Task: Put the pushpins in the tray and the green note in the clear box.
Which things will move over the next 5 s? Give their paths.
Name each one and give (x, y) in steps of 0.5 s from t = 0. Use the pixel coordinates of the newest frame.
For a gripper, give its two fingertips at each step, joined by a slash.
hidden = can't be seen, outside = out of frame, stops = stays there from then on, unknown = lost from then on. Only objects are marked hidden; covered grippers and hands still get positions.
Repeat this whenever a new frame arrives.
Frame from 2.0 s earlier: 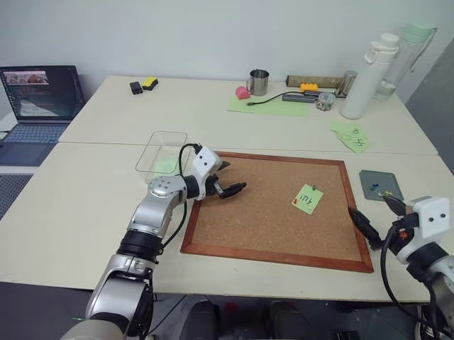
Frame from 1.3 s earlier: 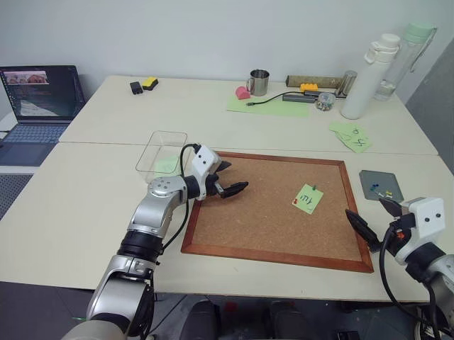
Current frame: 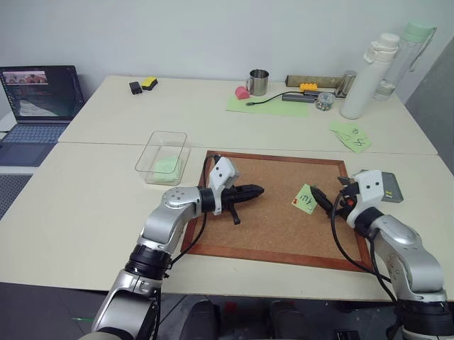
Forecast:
green pushpin: hidden hidden hidden (314, 188) hidden hidden hidden hidden (381, 180) stops
left gripper: (264, 191)/(261, 188) (265, 198)/(262, 195) (265, 203)/(262, 201) (264, 206)/(262, 204) stops
right gripper: (311, 186)/(337, 177) (307, 185)/(328, 178) (307, 185)/(319, 182) (308, 184)/(313, 183) (307, 178)/(311, 176) (347, 175)/(352, 172) (370, 178)/(374, 175) (372, 170)/(375, 166) (304, 208)/(320, 198) (292, 210)/(309, 201) (302, 211)/(308, 208)

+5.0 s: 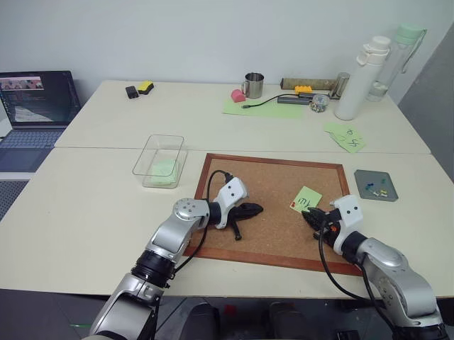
white pushpin: (307, 211) hidden hidden hidden hidden hidden (374, 179) (374, 179) (376, 179) stops
green note with writing: (306, 201) (306, 201) (305, 201) (304, 201) (303, 200) (302, 200) (302, 200) (302, 200) (304, 198) (308, 189) (305, 183)
left gripper: (263, 209)/(261, 207) (263, 209)/(261, 207) (262, 209)/(260, 207) (262, 209)/(260, 207) (261, 210)/(259, 208) (261, 210)/(258, 208) (260, 210)/(258, 208) (260, 210)/(258, 208) (262, 208)/(259, 205) (267, 197)/(261, 194) (277, 186)/(268, 183)
right gripper: (302, 211)/(308, 208) (304, 210)/(307, 208) (329, 198)/(333, 195) (354, 185)/(358, 183) (372, 176)/(378, 173) (324, 194)/(332, 188) (286, 206)/(297, 199) (282, 202)/(291, 196) (285, 200)/(289, 198) (289, 198)/(292, 195) (288, 198)/(290, 194)

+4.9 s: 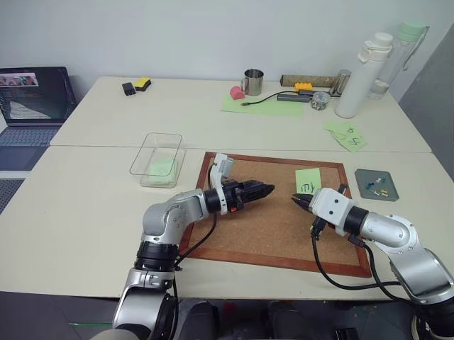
green pushpin: (384, 181) (385, 181) (385, 181) (385, 181) (386, 181) hidden hidden hidden hidden hidden (392, 185)
green note with writing: (309, 183) (291, 179) (281, 180) (274, 181) (272, 181) (292, 189) (306, 194) (303, 194) (272, 173) (174, 133) (168, 158)
left gripper: (275, 186)/(265, 183) (289, 183)/(282, 181) (289, 181)/(285, 180) (281, 179)/(278, 179) (278, 177)/(275, 178) (300, 186)/(296, 185) (313, 193)/(309, 191) (311, 193)/(307, 191) (279, 171)/(274, 170) (180, 126)/(173, 128) (171, 138)/(160, 138)
right gripper: (291, 198)/(293, 194) (274, 198)/(277, 195) (270, 197)/(273, 193) (270, 191)/(273, 187) (282, 176)/(286, 173) (342, 176)/(345, 172) (377, 179)/(380, 176) (379, 178)/(382, 174) (359, 171)/(372, 166) (293, 172)/(302, 158) (283, 176)/(293, 163)

